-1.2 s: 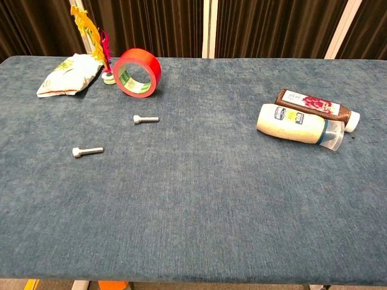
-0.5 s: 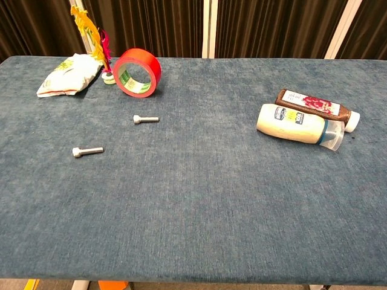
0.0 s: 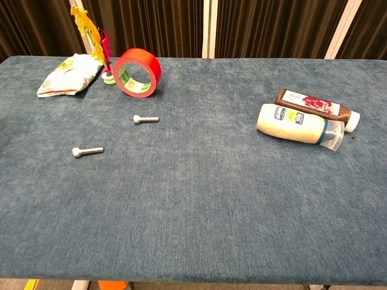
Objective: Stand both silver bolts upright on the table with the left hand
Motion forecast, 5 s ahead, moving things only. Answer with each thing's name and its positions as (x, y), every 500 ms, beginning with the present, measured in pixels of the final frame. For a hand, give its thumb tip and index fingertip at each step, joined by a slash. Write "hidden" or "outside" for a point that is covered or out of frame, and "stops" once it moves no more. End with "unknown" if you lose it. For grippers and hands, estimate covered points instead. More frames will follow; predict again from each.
left robot hand: outside (64, 104)/(82, 76) (130, 119)/(141, 103) (143, 129)/(151, 116) (150, 133)/(155, 124) (153, 130)/(155, 123) (150, 121)/(153, 112) (147, 118)/(151, 110) (145, 118)/(148, 111) (113, 116)/(116, 106) (95, 136)/(96, 125)

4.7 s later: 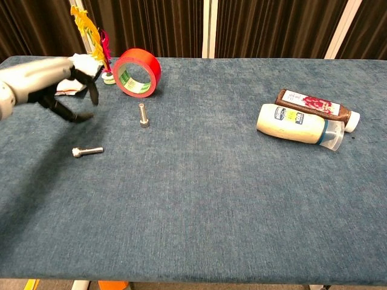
silver bolt: (87, 152) (87, 152) (88, 151) (87, 151) (90, 137) (89, 130) (83, 131) (75, 129) (70, 130) (67, 129) (67, 129)
left robot hand: (92, 115)/(96, 104) (97, 150)/(97, 140) (96, 157)/(97, 146) (99, 155)/(99, 147) (99, 138)/(99, 130) (96, 128)/(94, 121) (89, 127)/(87, 121) (79, 126)/(77, 119) (70, 125)/(70, 118) (64, 124)/(67, 117) (32, 105)/(41, 83)

